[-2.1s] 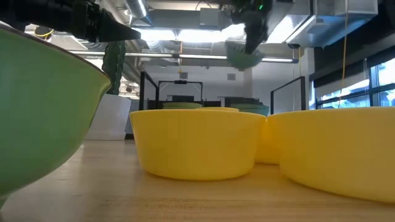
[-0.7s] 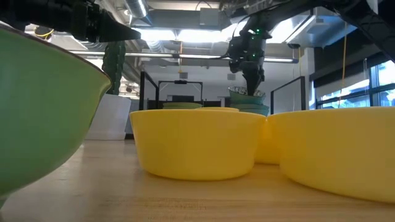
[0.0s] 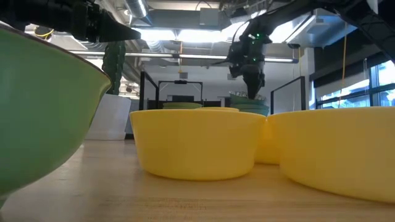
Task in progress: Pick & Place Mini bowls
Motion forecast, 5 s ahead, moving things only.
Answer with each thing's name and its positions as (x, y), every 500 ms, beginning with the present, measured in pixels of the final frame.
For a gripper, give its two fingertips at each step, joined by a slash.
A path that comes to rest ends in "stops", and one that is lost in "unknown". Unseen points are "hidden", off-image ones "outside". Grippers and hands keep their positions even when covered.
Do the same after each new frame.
teal patterned mini bowl: (248, 104) (251, 109) stops
robot's left gripper: (142, 36)/(142, 36) (142, 36)/(142, 36) (142, 36)/(142, 36) (142, 36)/(142, 36) (141, 40)/(141, 40) (141, 38)/(141, 38) (139, 42)/(139, 42) (109, 20)/(109, 20) (34, 41)/(29, 39) (12, 69)/outside (12, 74)/outside
robot's right gripper: (251, 101)/(251, 101) (250, 106)/(251, 106) (253, 106)/(254, 106) (229, 65)/(229, 69) outside outside outside (312, 14)/(311, 14) (315, 24)/(314, 24) stops

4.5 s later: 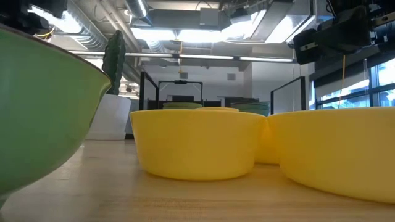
green mini bowl with red and white interior: hidden hidden hidden hidden hidden hidden hidden hidden (54, 52) (173, 1) (190, 80)
robot's left gripper: (12, 69)/outside (12, 74)/outside outside outside outside outside outside outside (22, 68)/(21, 68) outside (187, 73)/(187, 73)
robot's right gripper: (315, 24)/(314, 24) (315, 24)/(314, 25) (316, 27)/(315, 27) (316, 28)/(315, 28) (316, 29)/(315, 29) (316, 29)/(316, 29) (317, 31)/(316, 32) stops

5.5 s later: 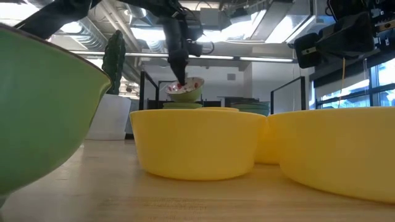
green mini bowl with red and white interior: (185, 91) (183, 95) (182, 102) (183, 106) (184, 109) stops
robot's left gripper: (183, 85)/(183, 85) (181, 89)/(181, 89) (181, 97)/(181, 97) (183, 97)/(183, 97) (183, 89)/(183, 91) (191, 92)/(191, 92) (210, 37)/(210, 37) (140, 10)/(140, 10) outside (132, 7)/(132, 7) (132, 10)/(132, 9)
robot's right gripper: (318, 32)/(316, 33) (318, 32)/(316, 33) (318, 32)/(316, 33) (321, 34)/(318, 35) (321, 35)/(319, 36) (322, 34)/(319, 35) (323, 43)/(321, 44) (312, 23)/(309, 24) (294, 53)/(294, 53) (293, 90)/(286, 92) (272, 96)/(266, 100)

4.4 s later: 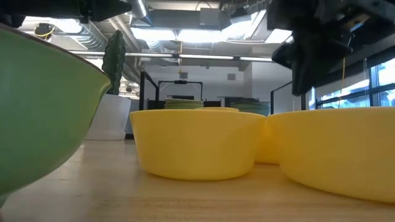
yellow mini bowl: (278, 139) (278, 139) (278, 139) (275, 139) (262, 115) (237, 74) (222, 78) (220, 100) (219, 104) (219, 108) (219, 108)
robot's right gripper: (295, 83)/(291, 85) (276, 96)/(269, 101) (265, 119)/(259, 120) (263, 129)/(260, 130) (255, 123)/(255, 123) (221, 47)/(221, 47) (223, 70)/(223, 70) (221, 95)/(221, 95) (220, 96)/(221, 96) (216, 89)/(218, 90) (220, 87)/(220, 87)

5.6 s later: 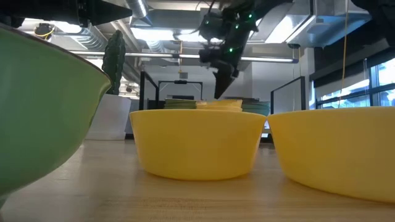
yellow mini bowl: (361, 154) (361, 154) (361, 154) (361, 154) (361, 154) (362, 153) (366, 152) (370, 150) (290, 51) (232, 49) (218, 84)
robot's right gripper: (215, 95)/(215, 95) (217, 90)/(217, 90) (248, 38)/(248, 38) outside (363, 17)/(320, 37) (330, 87)/(287, 96) (335, 120)/(298, 125) (309, 126)/(307, 127) (264, 44)/(263, 44) (222, 38)/(222, 39) (217, 82)/(217, 82)

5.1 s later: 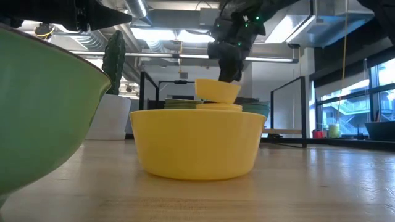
yellow mini bowl: (217, 91) (219, 103) (219, 110) stops
robot's left gripper: (132, 18)/(132, 18) (132, 18)/(132, 18) (132, 18)/(132, 18) (132, 19)/(132, 19) (132, 21)/(132, 21) (132, 20)/(132, 20) (133, 19)/(132, 19) (132, 8)/(132, 8) (62, 35)/(62, 35) (4, 58)/outside outside
robot's right gripper: (217, 86)/(217, 86) (218, 96)/(218, 96) (219, 96)/(220, 97) (217, 64)/(218, 65) outside outside outside outside outside outside outside

